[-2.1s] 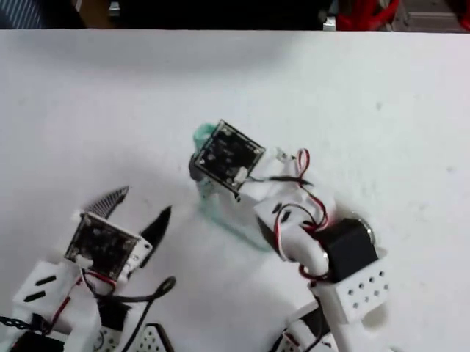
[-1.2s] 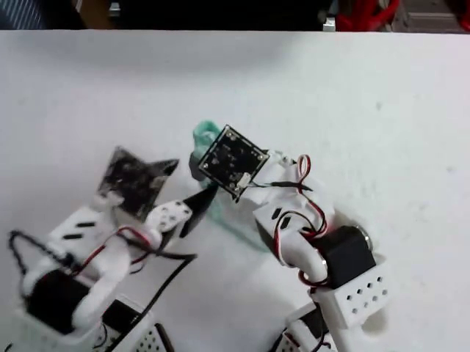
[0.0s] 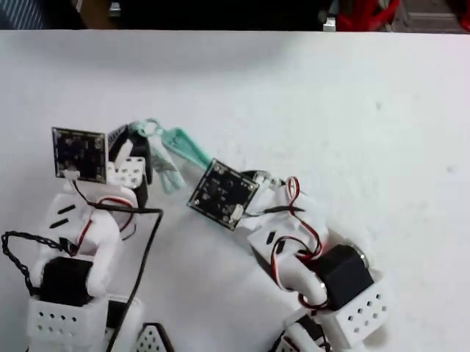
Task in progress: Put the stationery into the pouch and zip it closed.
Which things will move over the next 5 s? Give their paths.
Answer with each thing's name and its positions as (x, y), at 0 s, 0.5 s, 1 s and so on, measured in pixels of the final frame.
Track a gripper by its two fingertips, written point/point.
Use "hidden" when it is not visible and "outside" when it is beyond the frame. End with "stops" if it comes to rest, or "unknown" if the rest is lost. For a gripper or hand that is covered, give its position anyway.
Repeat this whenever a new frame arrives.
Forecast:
translucent teal-edged zipper pouch: (220, 197) (223, 182) (216, 167) (206, 151) (220, 168) (250, 205) (259, 217) (261, 218) (249, 219) (218, 224) (217, 224)
left gripper: (130, 124)/(137, 127) (129, 142)/(168, 146) (121, 157)/(163, 158) (111, 172)/(149, 168) (107, 178)/(143, 172) (107, 178)/(143, 172) (107, 179)/(144, 173) (108, 180)/(144, 175) (108, 179)/(144, 175) (108, 178)/(144, 175) (73, 176)/(104, 174)
right gripper: (217, 179)/(222, 174) (227, 158)/(233, 153) (221, 136)/(228, 132) (211, 114)/(219, 110) (242, 131)/(250, 128) (300, 175)/(309, 172) (310, 196)/(332, 188) (327, 192)/(343, 186) (325, 187)/(338, 182) (316, 175)/(325, 171) (328, 187)/(336, 182)

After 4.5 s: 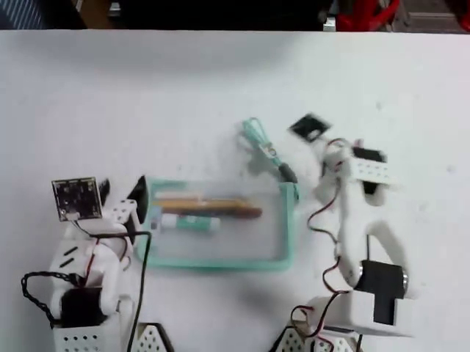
left gripper: (108, 178)/(144, 175) (73, 176)/(104, 174) (39, 174)/(63, 173) (23, 273)/(47, 268) (54, 229)/(75, 227) (98, 178)/(114, 180) (130, 198)/(141, 201) (138, 218)/(147, 221) stops
right gripper: (316, 175)/(325, 171) (328, 187)/(336, 182) (340, 199)/(348, 194) (391, 337)/(399, 330) (364, 302)/(371, 298) (304, 205)/(311, 202) (288, 192)/(295, 189) (289, 218)/(295, 216) stops

